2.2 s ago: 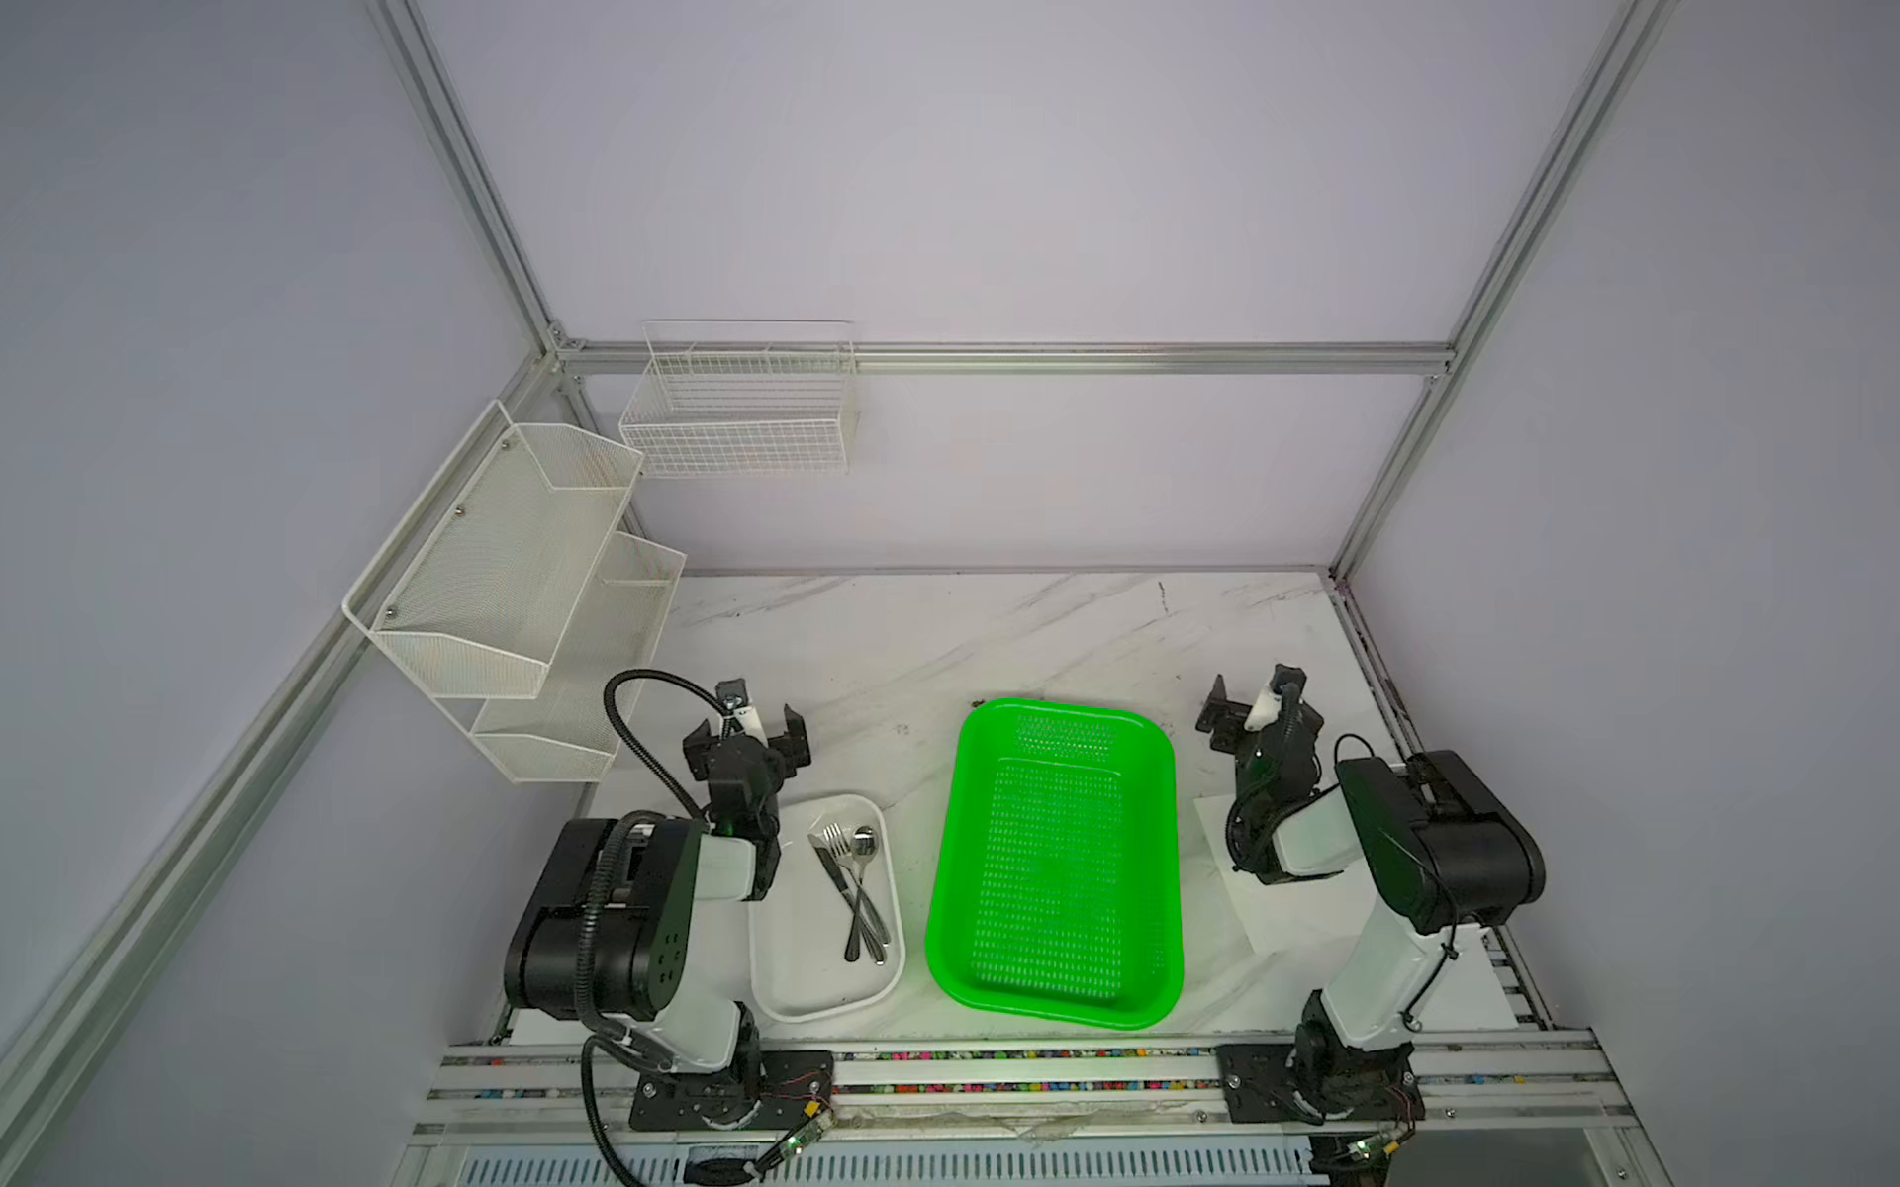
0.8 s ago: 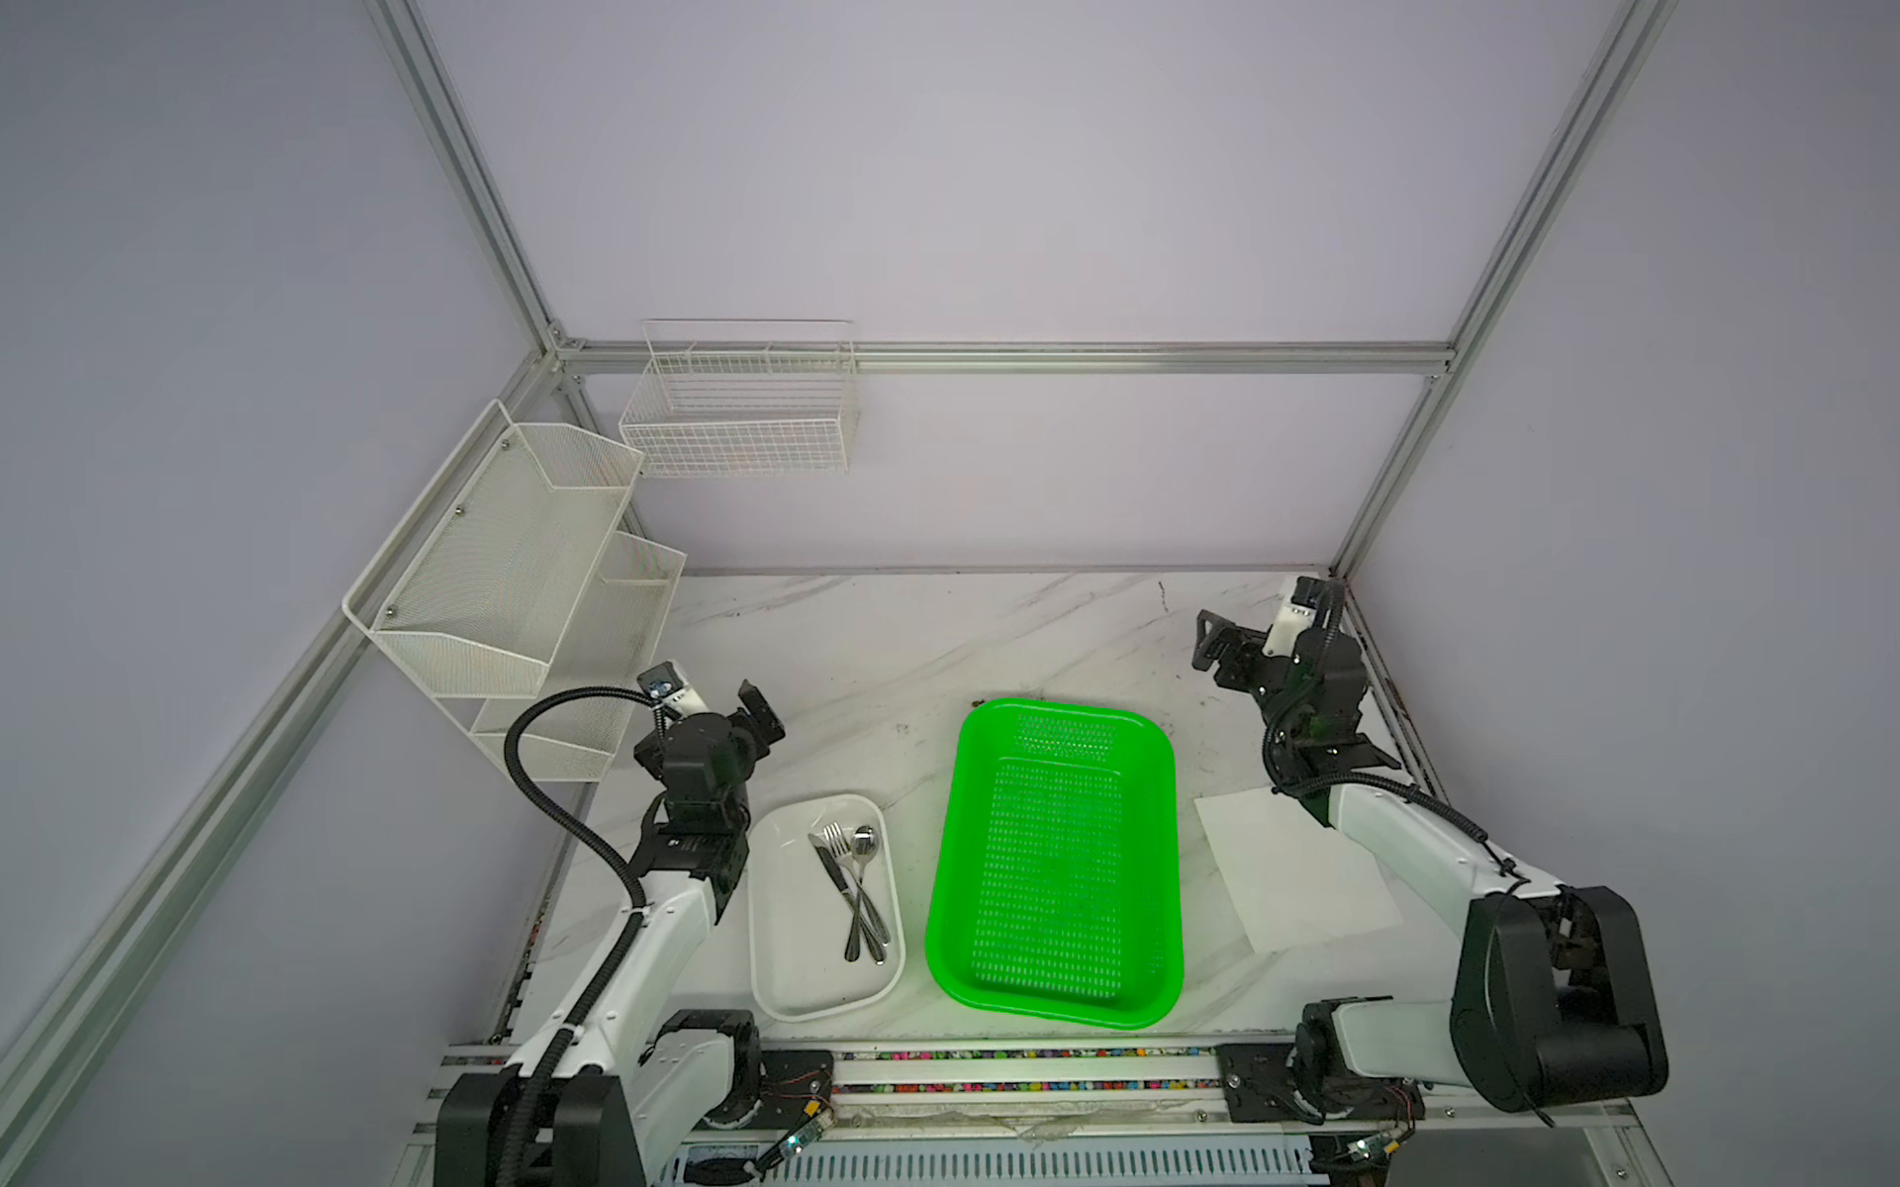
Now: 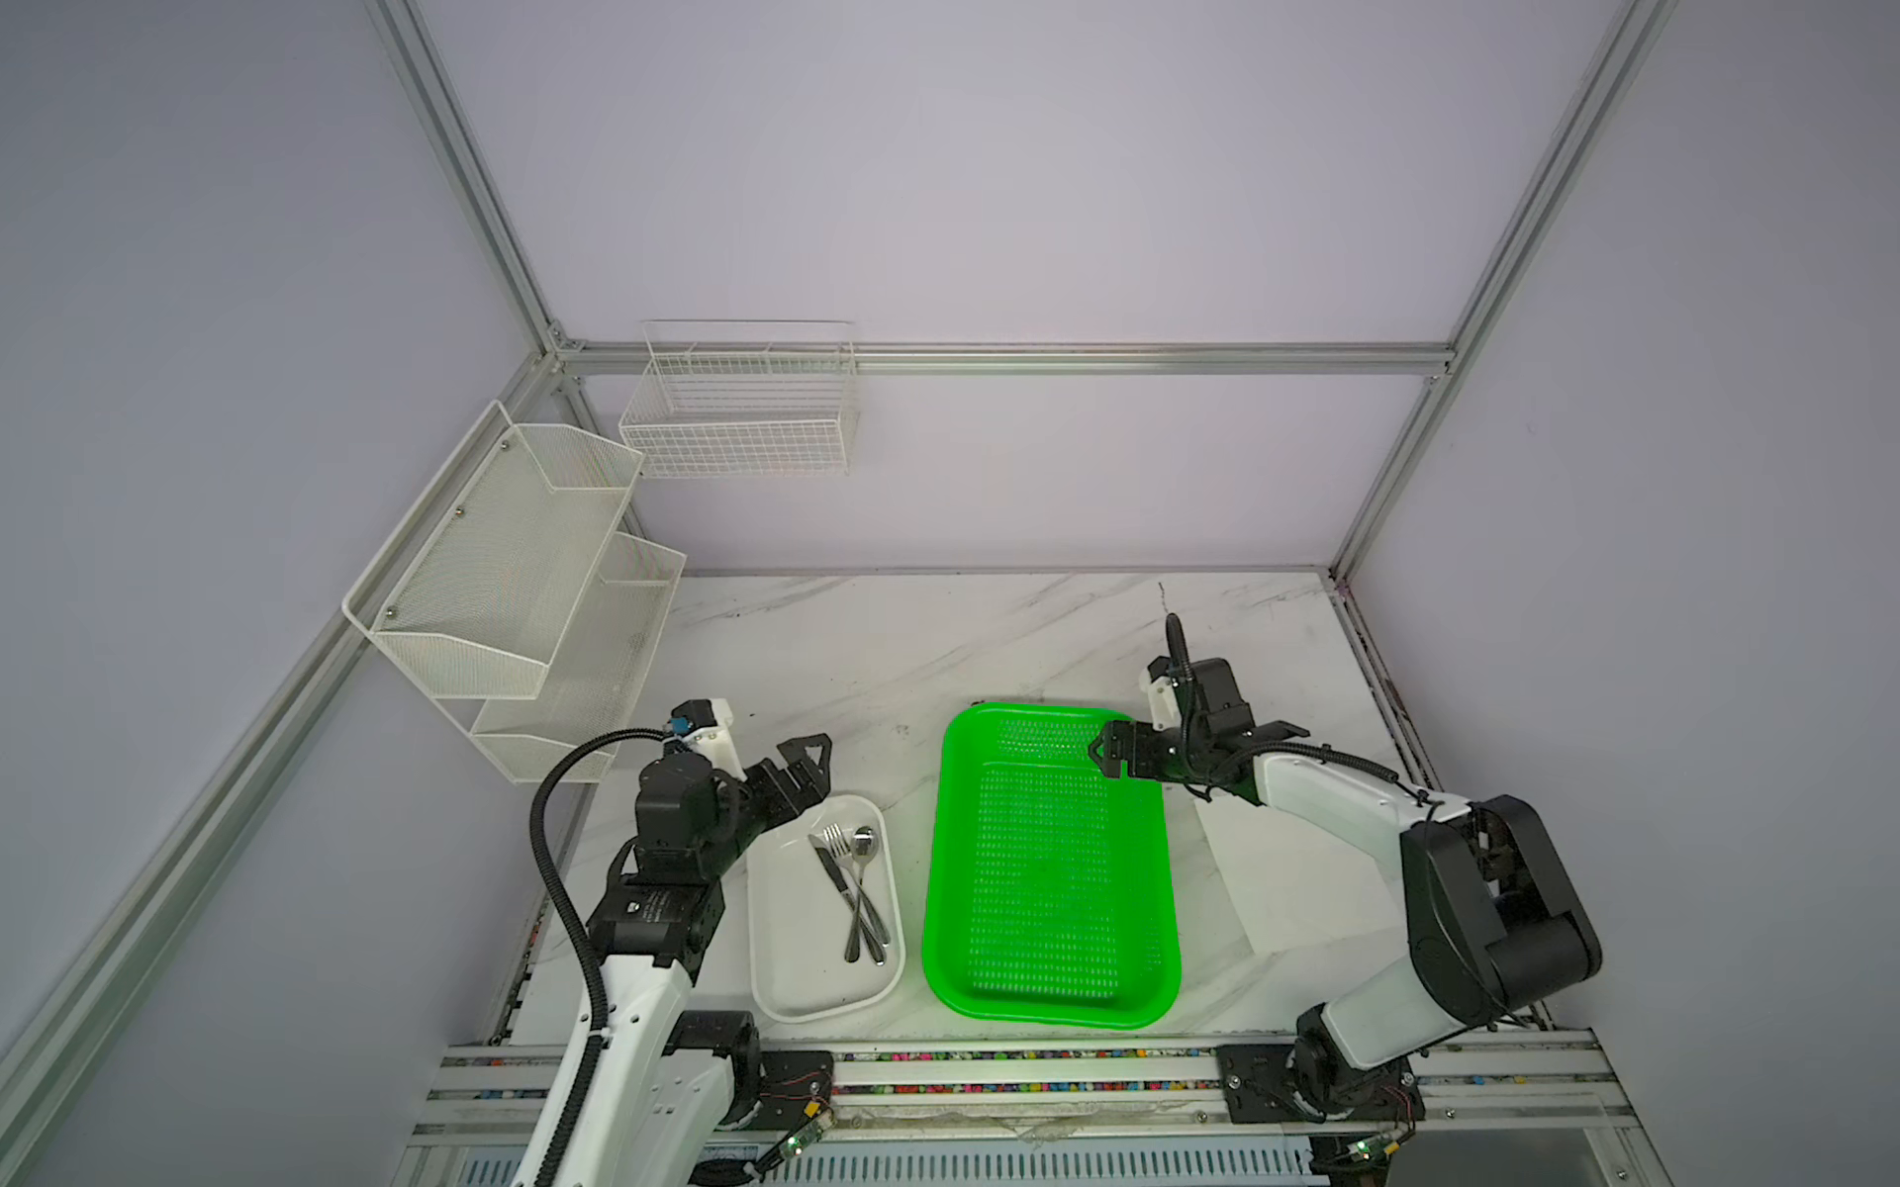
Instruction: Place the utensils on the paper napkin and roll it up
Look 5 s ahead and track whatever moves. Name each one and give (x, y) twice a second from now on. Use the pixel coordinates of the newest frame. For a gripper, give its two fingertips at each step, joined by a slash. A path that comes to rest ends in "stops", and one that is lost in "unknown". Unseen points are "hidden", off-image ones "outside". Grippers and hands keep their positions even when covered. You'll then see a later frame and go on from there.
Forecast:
green plastic basket: (1051, 861) (1012, 766) (941, 677) (938, 677) (920, 670) (873, 653) (858, 647) stops
metal knife: (846, 896) (846, 896) (846, 896) (846, 896) (846, 896) (846, 896) (846, 896) (864, 896) (887, 896) (875, 888) (862, 872)
robot's left gripper: (768, 768)/(826, 739) (769, 801)/(828, 768) (776, 817)/(832, 781) (799, 823)/(855, 792) (812, 836)/(868, 806) (822, 851)/(881, 821) (850, 876)/(910, 855) (916, 862)/(970, 854) (935, 840)/(987, 839) (901, 824)/(927, 826) (900, 795)/(915, 798)
robot's right gripper: (1092, 749)/(1151, 755) (1086, 674)/(1139, 696) (1028, 610)/(1070, 638) (1036, 640)/(1076, 664) (984, 697)/(1014, 717) (938, 647)/(961, 664) (975, 634)/(1013, 648) (1197, 688)/(1250, 730) (1221, 748)/(1278, 797) (1233, 767)/(1290, 817) (1223, 781)/(1281, 830)

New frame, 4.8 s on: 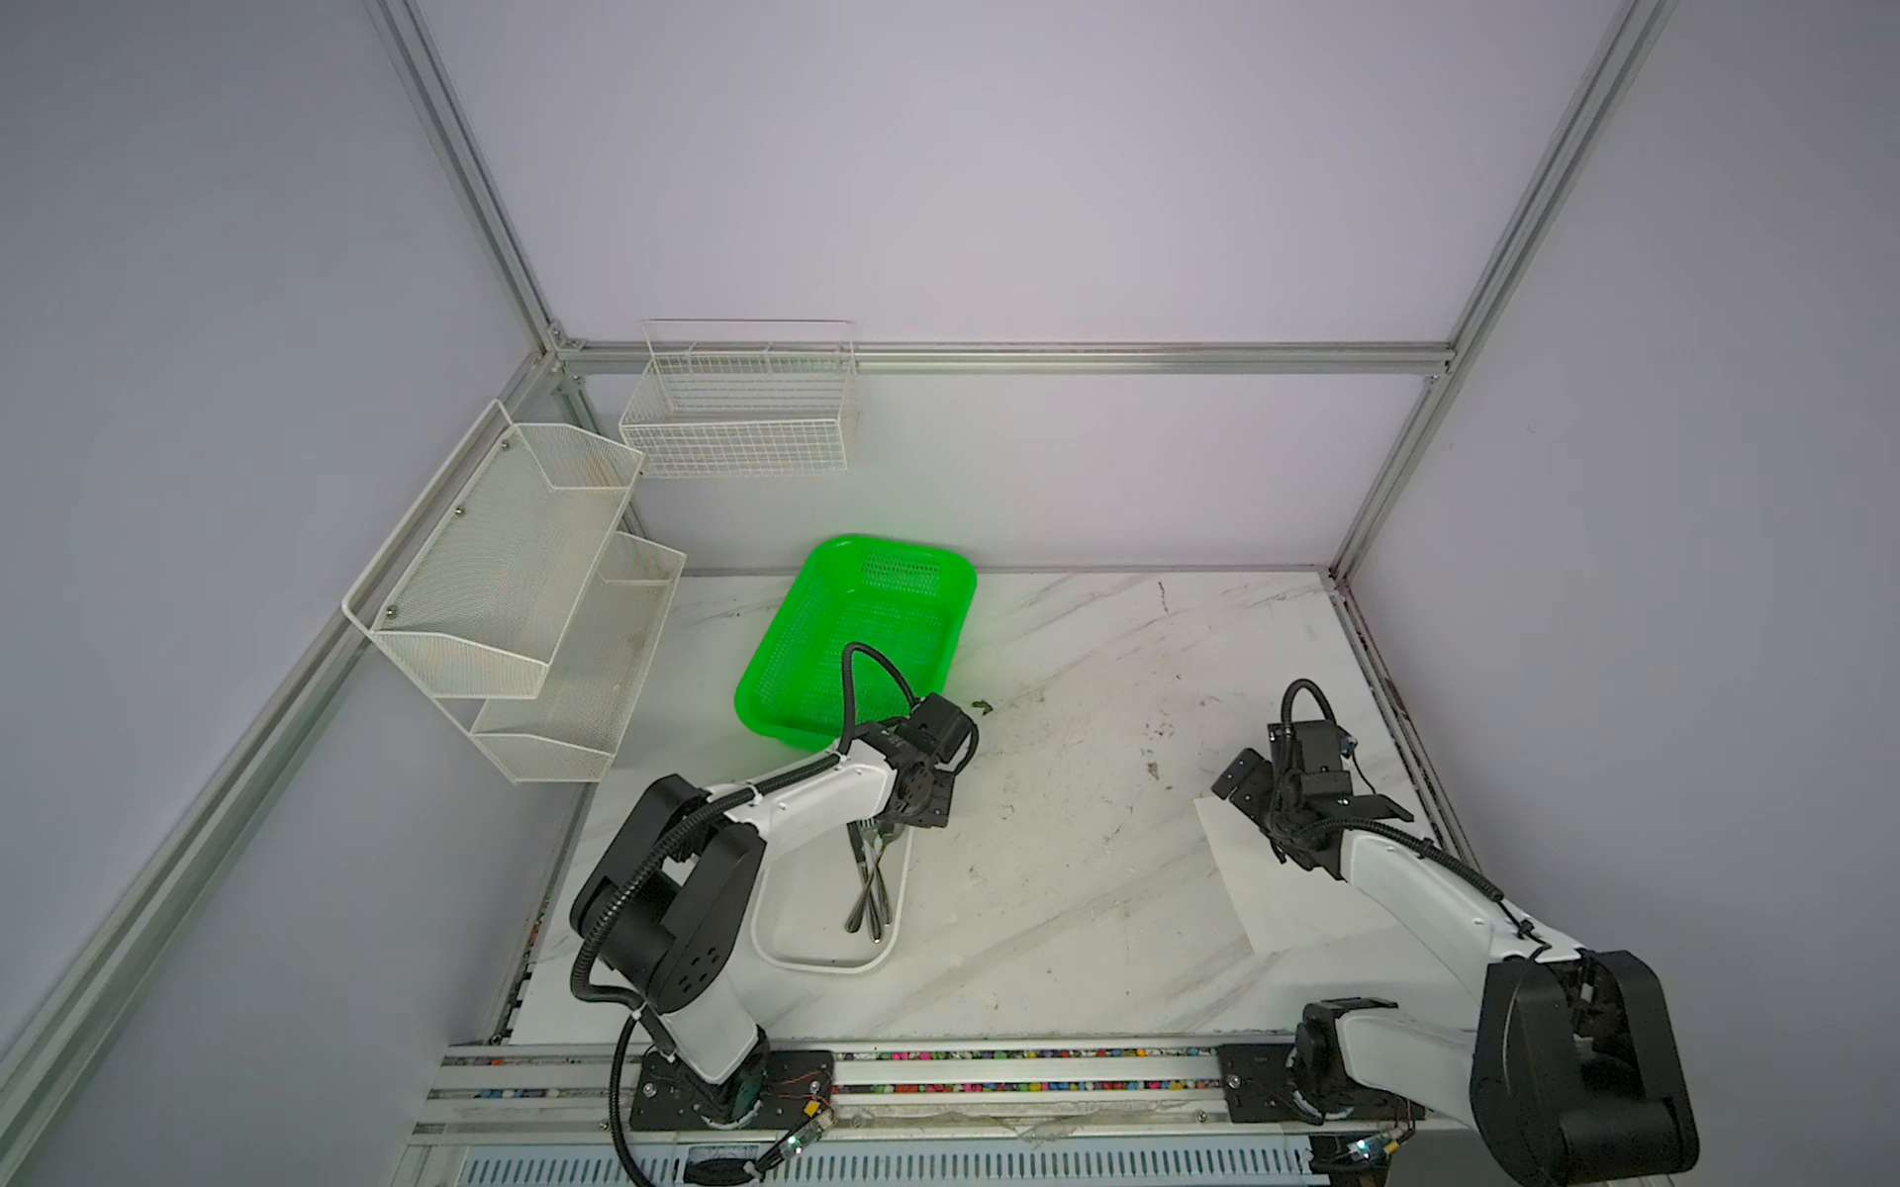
white paper napkin: (1297, 864) (1274, 853) (1163, 828) (1089, 840) (1089, 840) (1088, 835) (1090, 826) (1100, 820) (1101, 819) (1092, 819) (1075, 819)
robot's left gripper: (905, 802)/(920, 805) (893, 787)/(923, 792) (894, 742)/(932, 743) (944, 752)/(974, 753) (1052, 766)/(1070, 769) (1042, 794)/(1060, 798) (1014, 826)/(1033, 830) (1027, 851)/(1050, 856) (982, 773)/(1012, 777) (875, 769)/(904, 766) (833, 793)/(861, 787)
robot's right gripper: (1232, 776)/(1290, 826) (1197, 784)/(1252, 826) (1065, 769)/(1112, 797) (1072, 753)/(1116, 781) (1116, 815)/(1149, 838) (1106, 830)/(1138, 845) (1107, 790)/(1145, 804) (1105, 781)/(1146, 790) (1098, 818)/(1131, 827) (1072, 821)/(1103, 838) (1045, 823)/(1073, 841)

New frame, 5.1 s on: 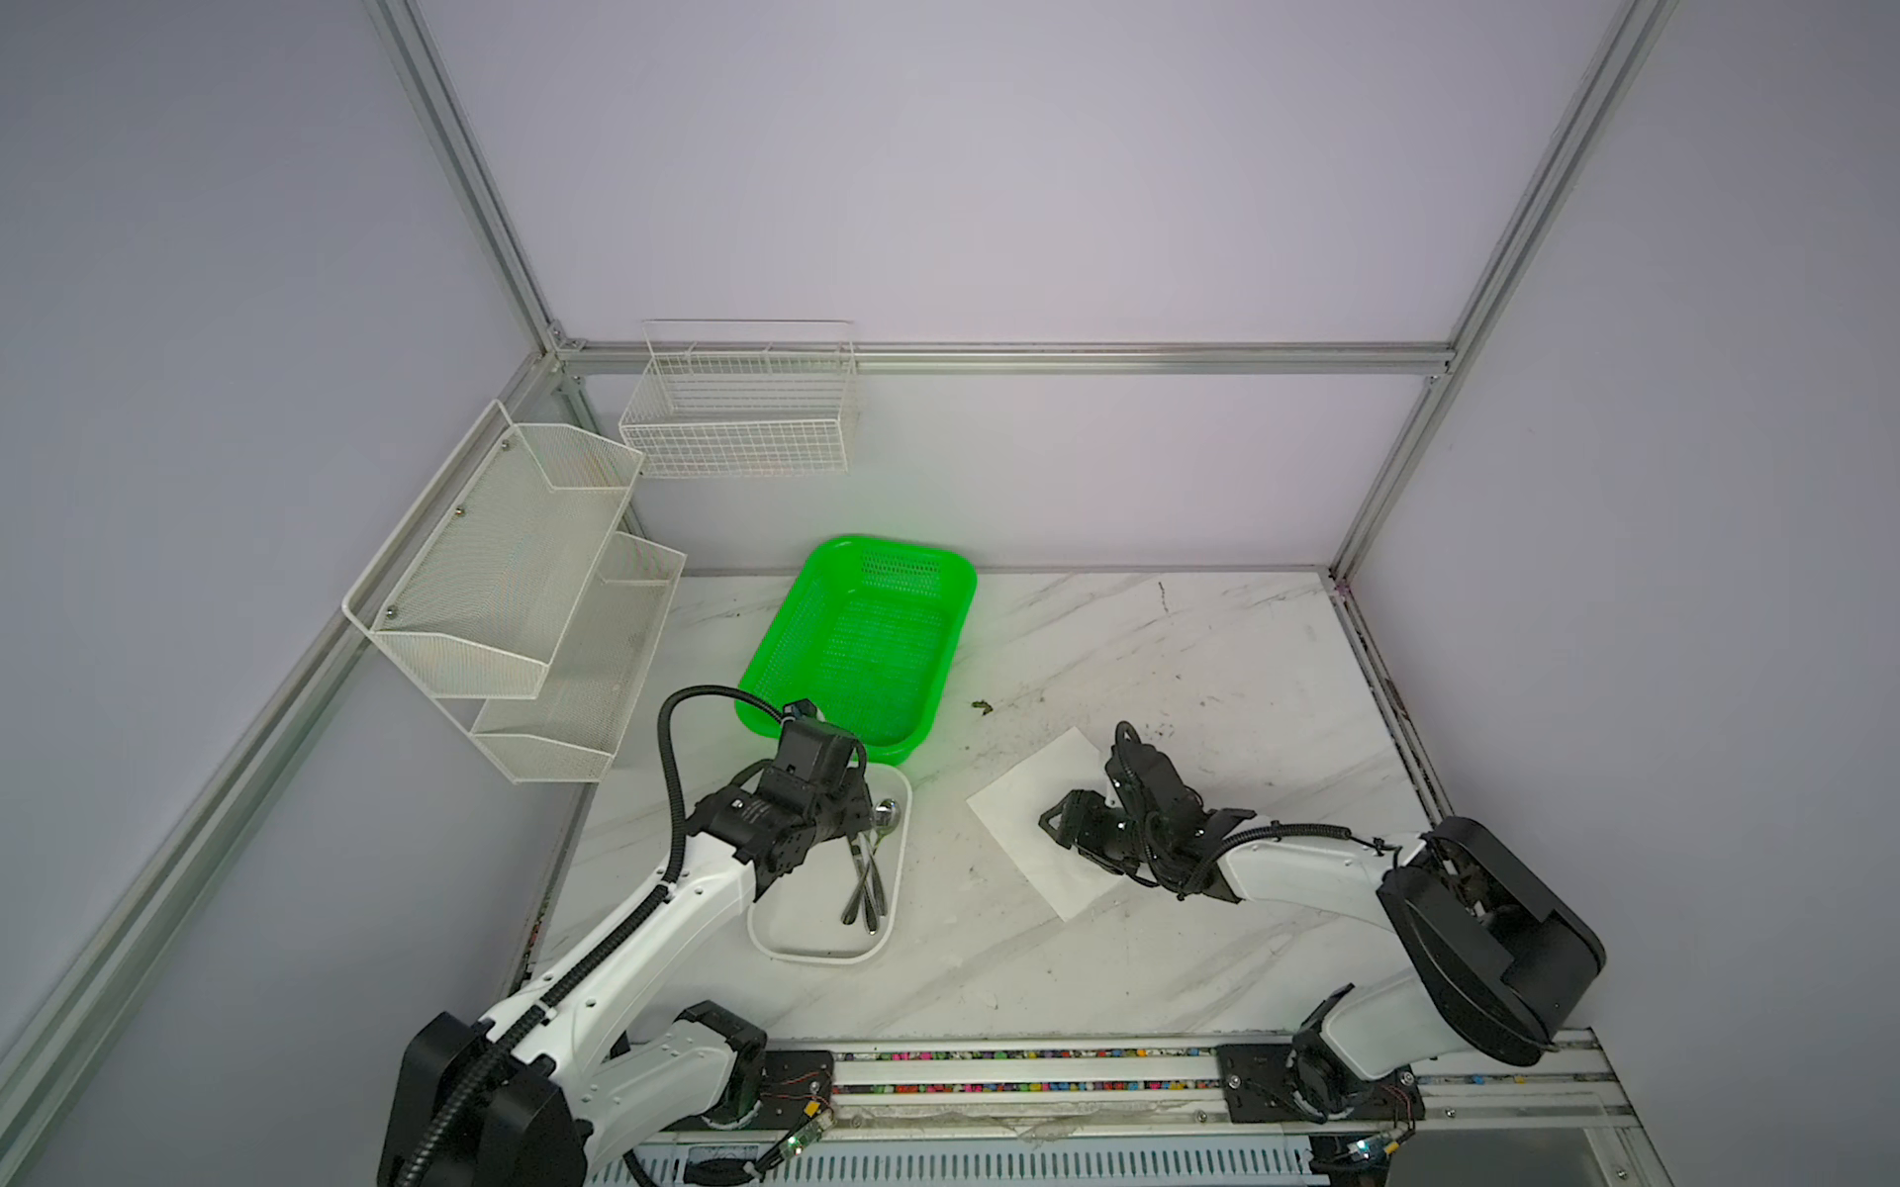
metal fork: (870, 855) (870, 855) (870, 851) (870, 849) (868, 849) (859, 849) (851, 846) (856, 832) (950, 819) (1055, 790) (1096, 775)
robot's left gripper: (832, 801)/(859, 794) (855, 840)/(874, 835) (863, 848)/(877, 844) (870, 848)/(877, 846) (871, 845)/(876, 843) (863, 841)/(864, 841) (854, 831)/(855, 831) (862, 826)/(863, 825) (973, 814)/(974, 814) (1073, 788)/(1073, 788) (1108, 765)/(1109, 764)
robot's right gripper: (1041, 821)/(1071, 838) (1031, 788)/(1063, 800) (1033, 788)/(1065, 801) (1037, 798)/(1071, 811) (1038, 799)/(1072, 813) (1036, 790)/(1070, 803) (1040, 783)/(1074, 796) (1059, 761)/(1094, 776) (1134, 753)/(1164, 777) (1149, 759)/(1180, 784) (1148, 766)/(1178, 787)

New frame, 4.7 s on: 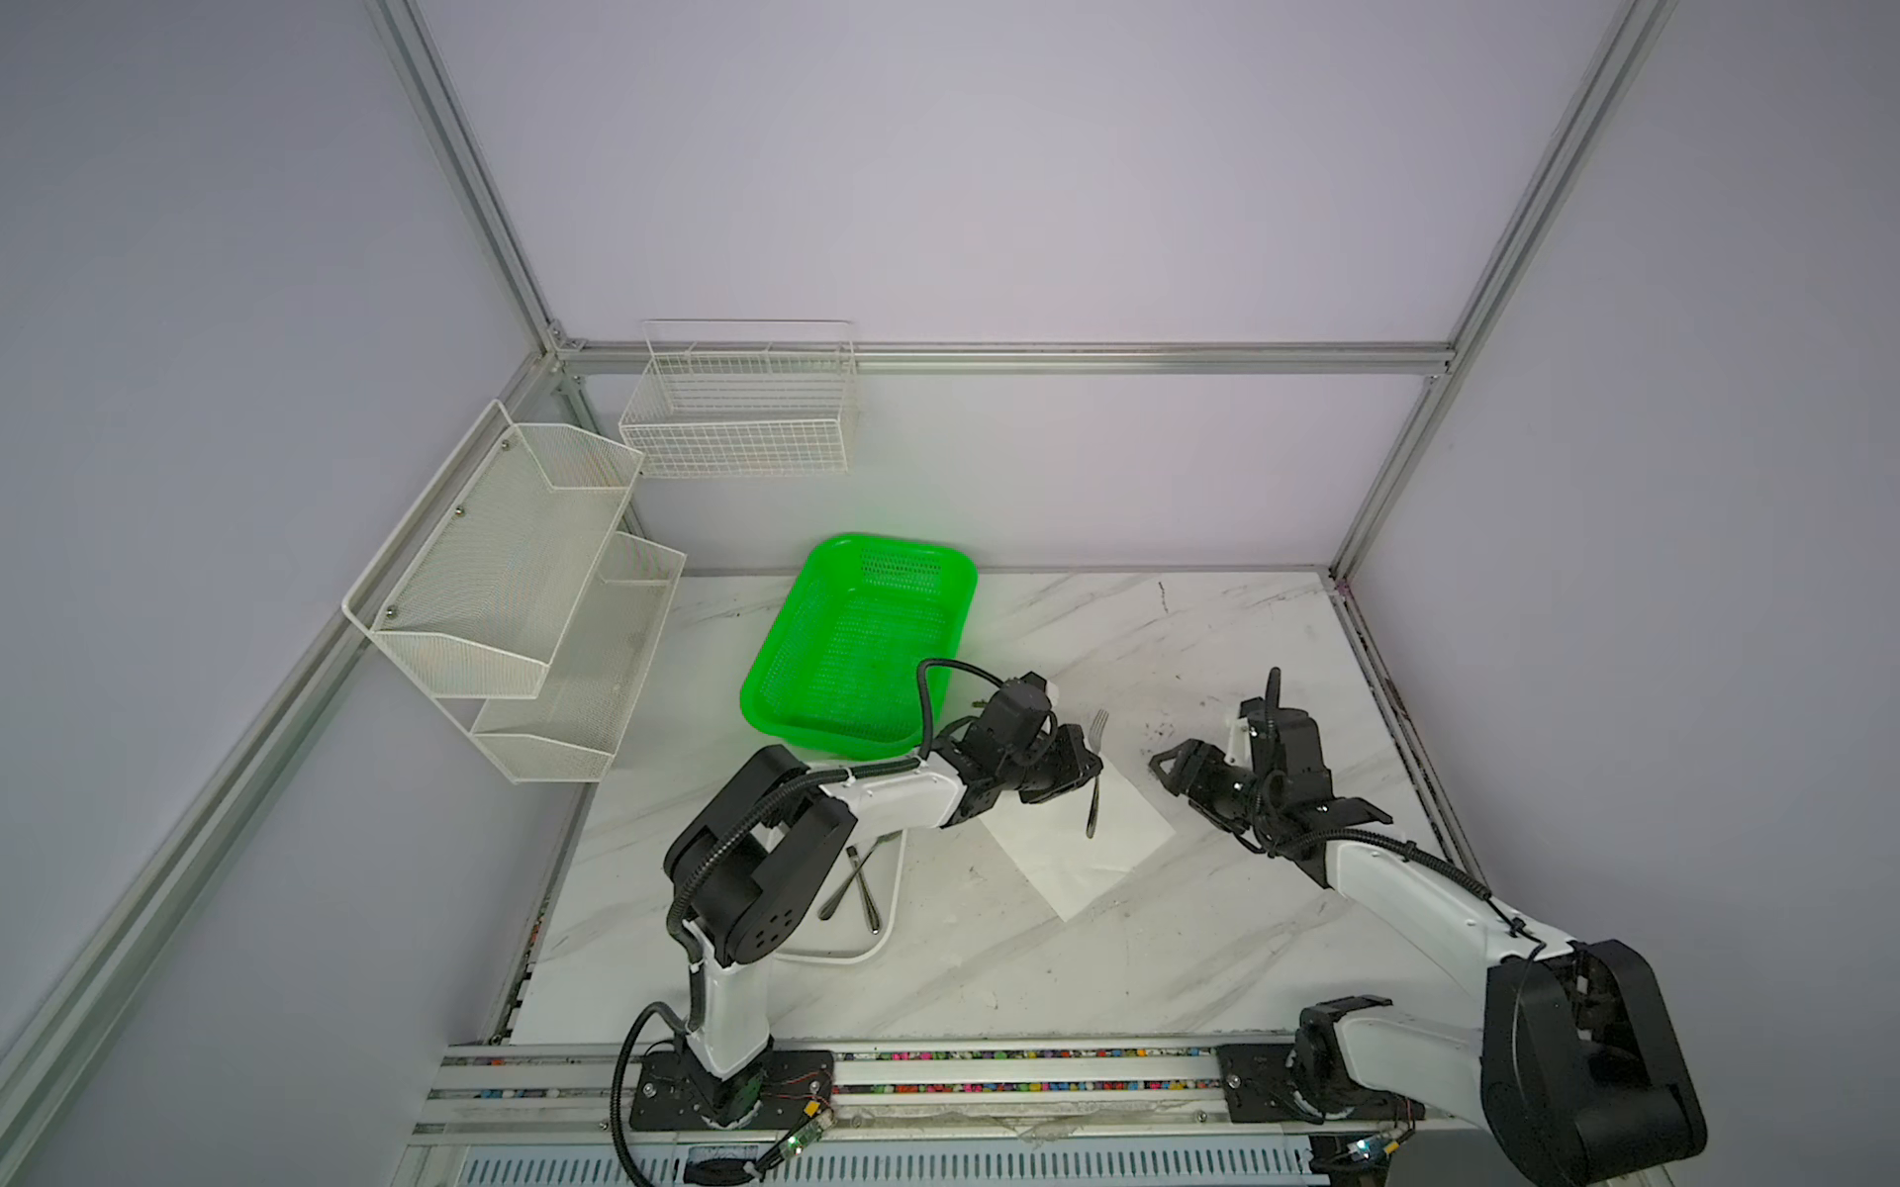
robot's left gripper: (1100, 765)/(1101, 765) (1103, 776)/(1104, 776) (1103, 776)/(1104, 776) (1102, 776)/(1102, 775) (1095, 787)/(1096, 787) (1089, 789)/(1094, 787) (1085, 791)/(1090, 789) (1089, 786)/(1093, 784) (1066, 774)/(1071, 772) (1032, 798)/(1037, 796) (1029, 803)/(1034, 802)
robot's right gripper: (1152, 761)/(1183, 785) (1148, 767)/(1179, 788) (1147, 771)/(1178, 792) (1146, 773)/(1178, 794) (1146, 774)/(1178, 795) (1146, 774)/(1178, 795) (1145, 775)/(1177, 795) (1144, 775)/(1176, 795) (1116, 784)/(1134, 793) (1088, 787)/(1110, 792) (1078, 796)/(1101, 797)

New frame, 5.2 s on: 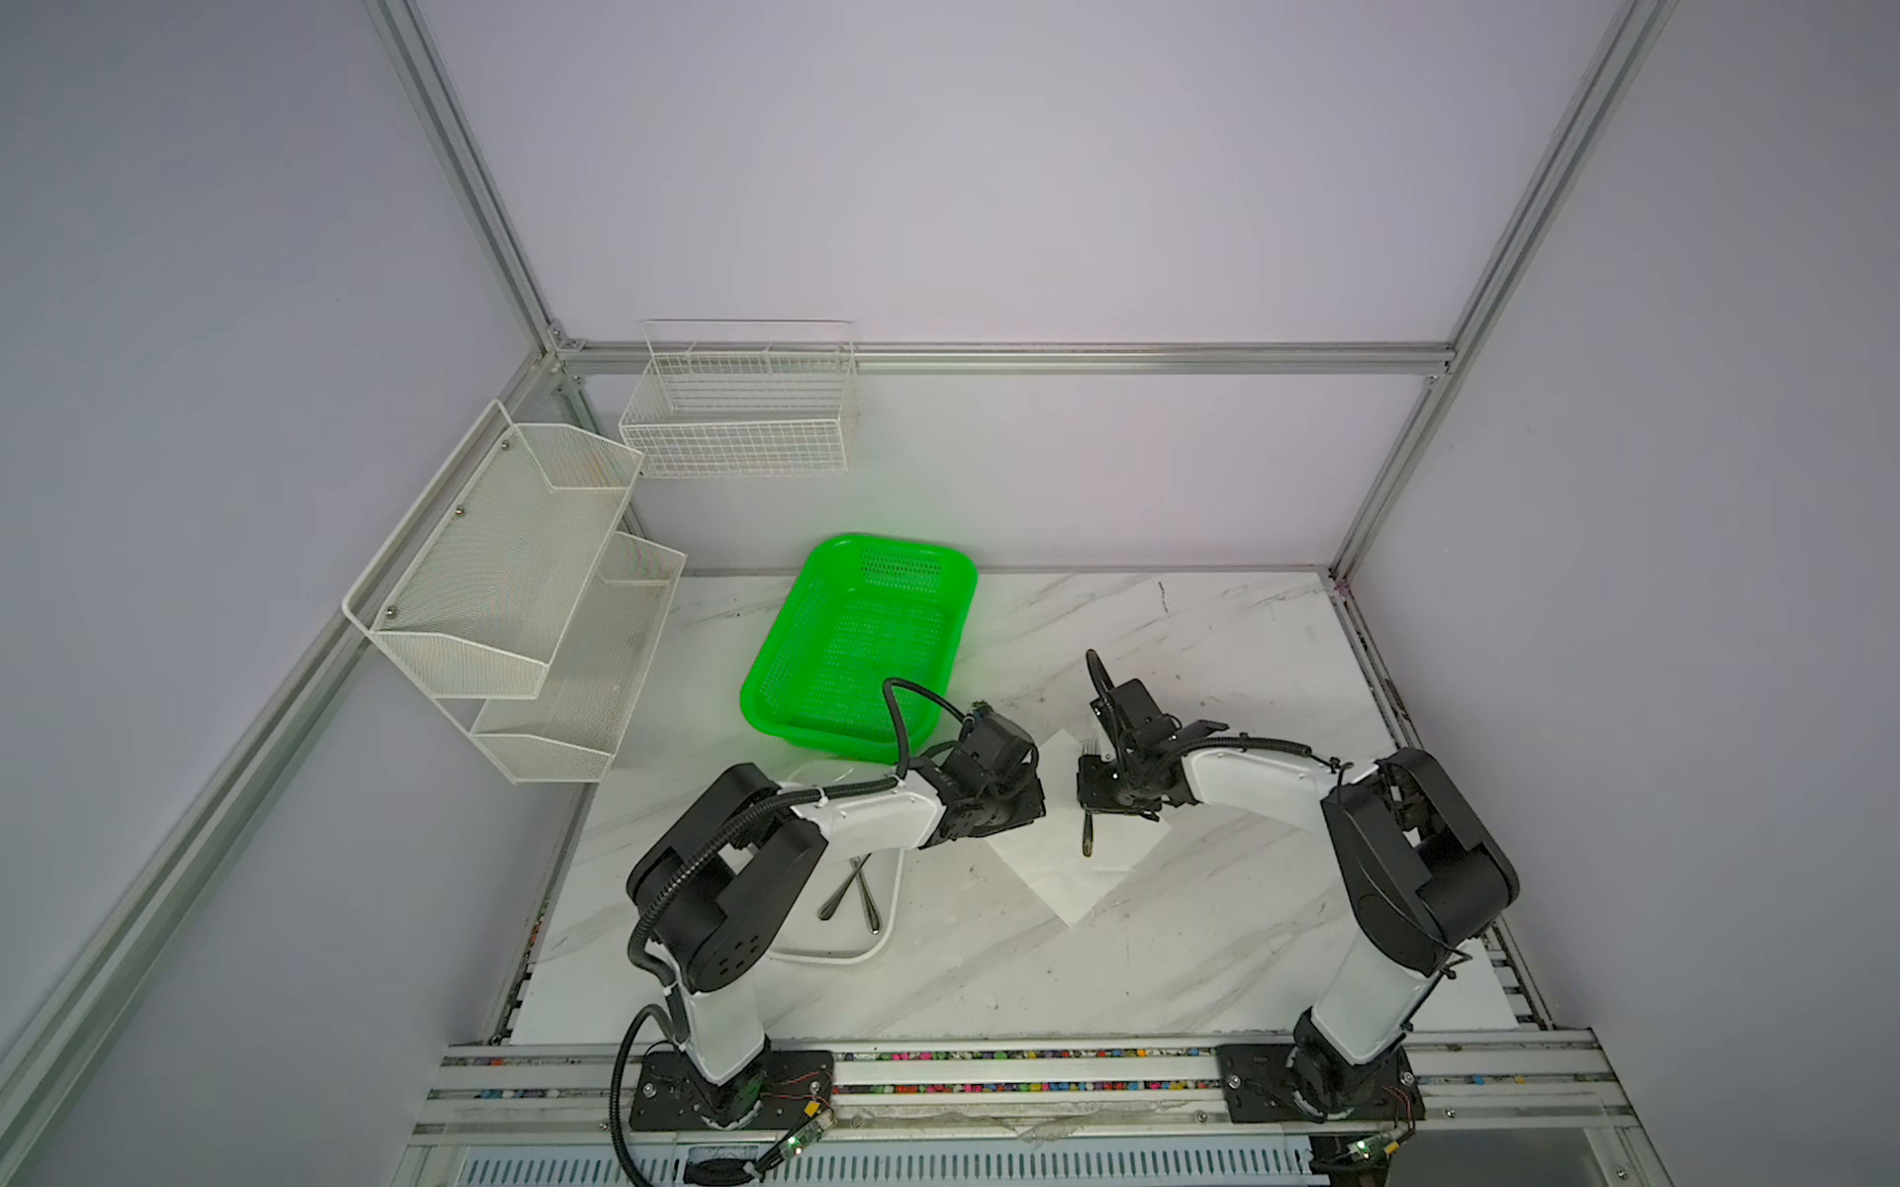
robot's left gripper: (1029, 803)/(1033, 802) (1028, 807)/(1032, 806) (1028, 810)/(1031, 809) (1028, 810)/(1032, 809) (1027, 810)/(1031, 809) (1029, 770)/(1034, 769) (926, 769)/(936, 768) (862, 815)/(873, 812) (868, 851)/(879, 848) (857, 868)/(871, 865) (844, 846)/(863, 843)
robot's right gripper: (1076, 796)/(1096, 797) (1077, 801)/(1092, 801) (1078, 805)/(1087, 805) (1077, 810)/(1086, 811) (1080, 810)/(1087, 811) (1081, 786)/(1096, 789) (1113, 719)/(1150, 733) (1144, 740)/(1184, 767) (1112, 748)/(1149, 774) (1100, 766)/(1139, 790) (1069, 754)/(1110, 767)

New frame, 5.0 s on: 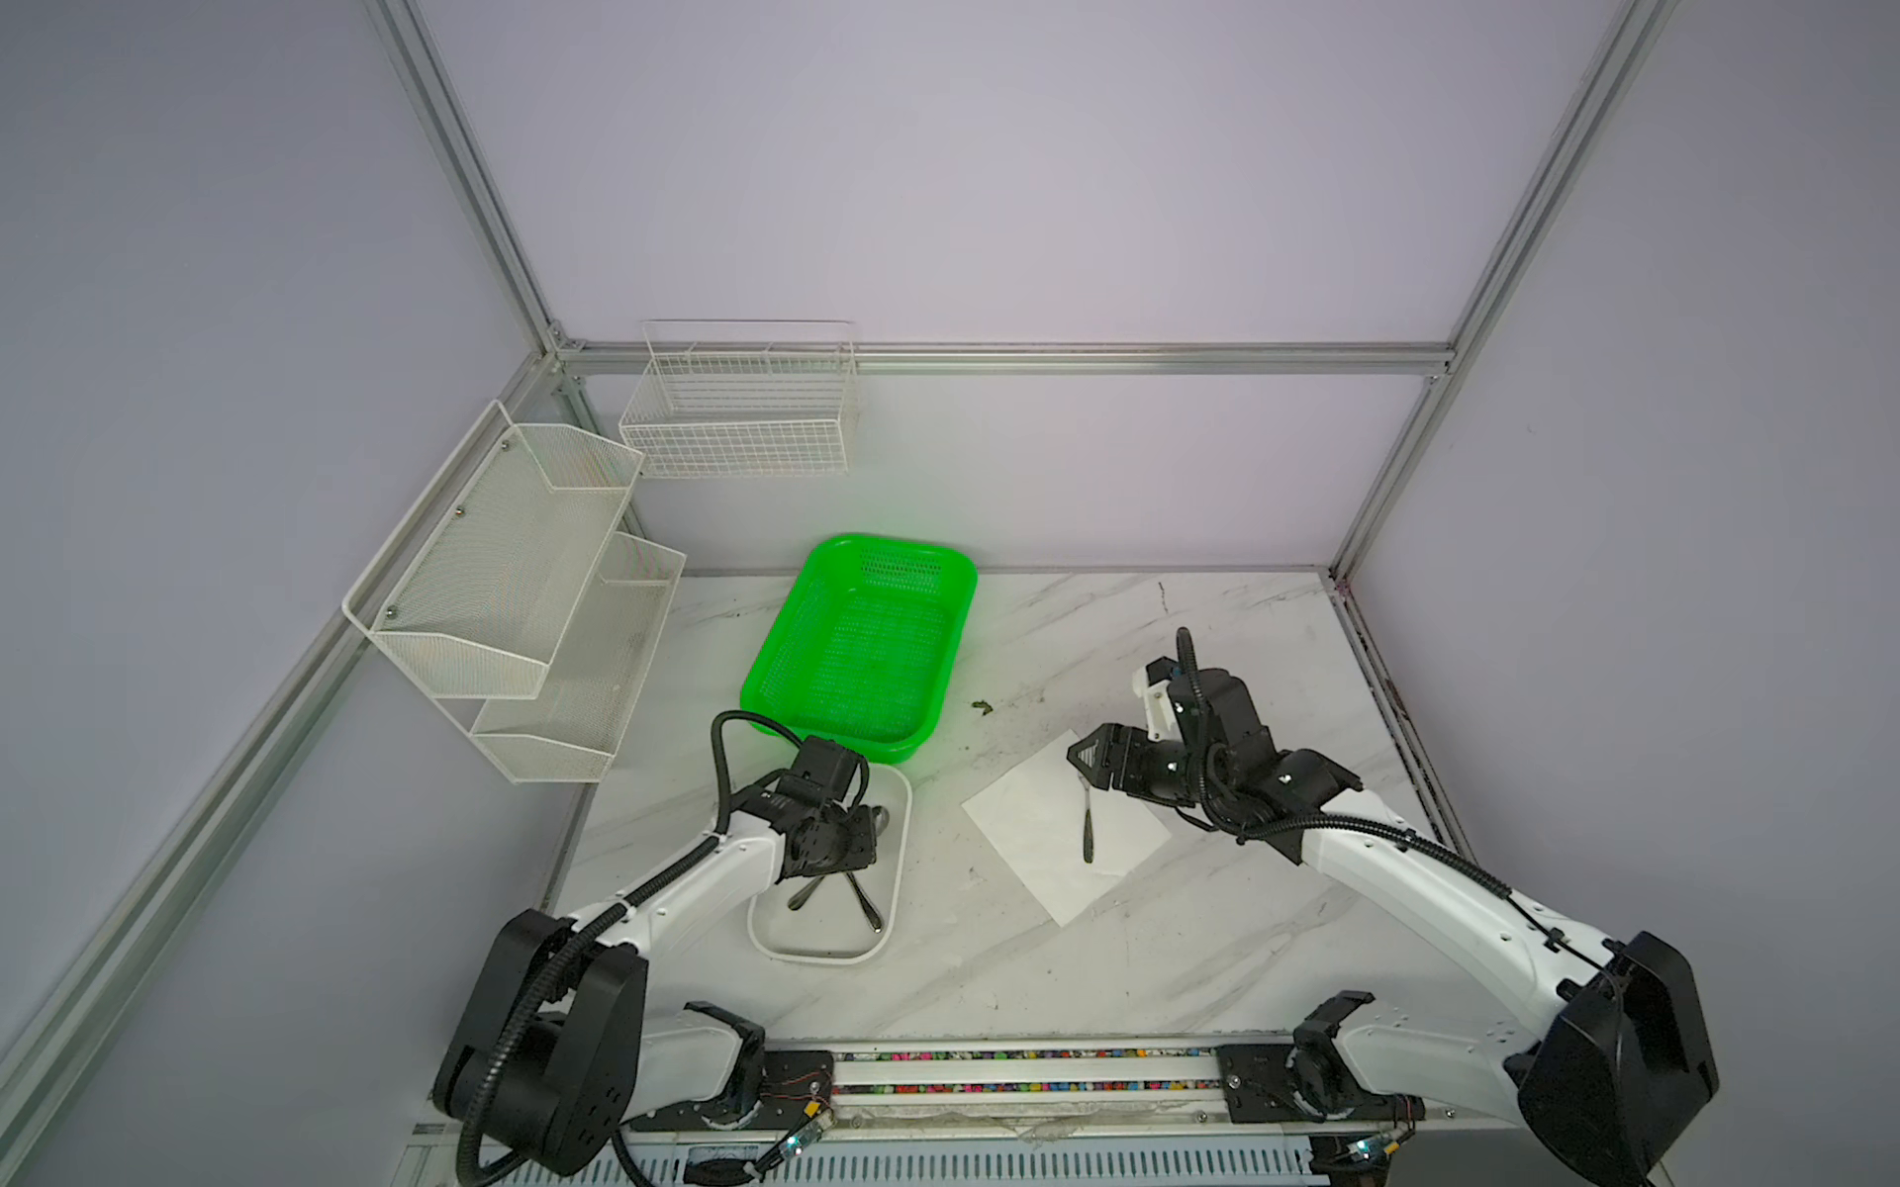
metal spoon: (840, 855) (840, 855) (840, 855) (850, 864) (856, 870) (857, 872) (860, 870) (858, 865) (862, 851) (1007, 797) (1063, 783)
robot's left gripper: (844, 849)/(863, 846) (840, 847)/(859, 846) (844, 848)/(859, 847) (853, 854)/(861, 854) (859, 861)/(867, 861) (861, 869)/(871, 868) (864, 867)/(871, 867) (863, 851)/(864, 851) (866, 841)/(867, 841) (1015, 792)/(1016, 792) (1067, 777)/(1068, 777)
robot's right gripper: (1068, 754)/(1109, 766) (1070, 745)/(1113, 755) (1073, 742)/(1117, 753) (1075, 740)/(1119, 753) (1075, 741)/(1119, 753) (1071, 748)/(1115, 761) (1071, 748)/(1115, 762) (1074, 743)/(1118, 758) (1081, 745)/(1126, 762) (1102, 746)/(1147, 768) (1132, 757)/(1177, 782)

